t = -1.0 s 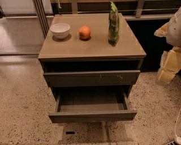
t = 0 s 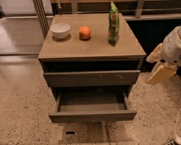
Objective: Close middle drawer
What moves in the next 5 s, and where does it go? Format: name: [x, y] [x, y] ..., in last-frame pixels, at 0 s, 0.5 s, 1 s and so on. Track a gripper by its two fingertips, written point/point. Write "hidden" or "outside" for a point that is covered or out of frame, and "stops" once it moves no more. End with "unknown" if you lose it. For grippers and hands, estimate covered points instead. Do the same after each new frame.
robot gripper: [147, 60]/[147, 82] [135, 86]/[135, 91] [131, 95]/[130, 100] [128, 99]/[128, 103] [122, 108]/[123, 112] [114, 119]/[115, 122] [109, 130]/[110, 132] [110, 129]/[111, 131] [113, 127]/[114, 129] [112, 122]/[113, 125] [111, 118]/[111, 120]

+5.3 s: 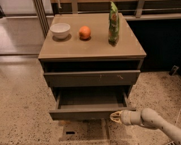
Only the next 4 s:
dark gray drawer: [92, 103] [92, 101] [92, 98] [92, 95] [92, 93] stops
robot gripper: [110, 116]/[111, 118] [110, 112]/[110, 113] [110, 108]/[110, 109] [110, 104]/[110, 105] [110, 101]/[110, 103] [111, 100]/[111, 101] [110, 100]/[110, 102] [110, 103]/[110, 105] [110, 111]/[110, 113]

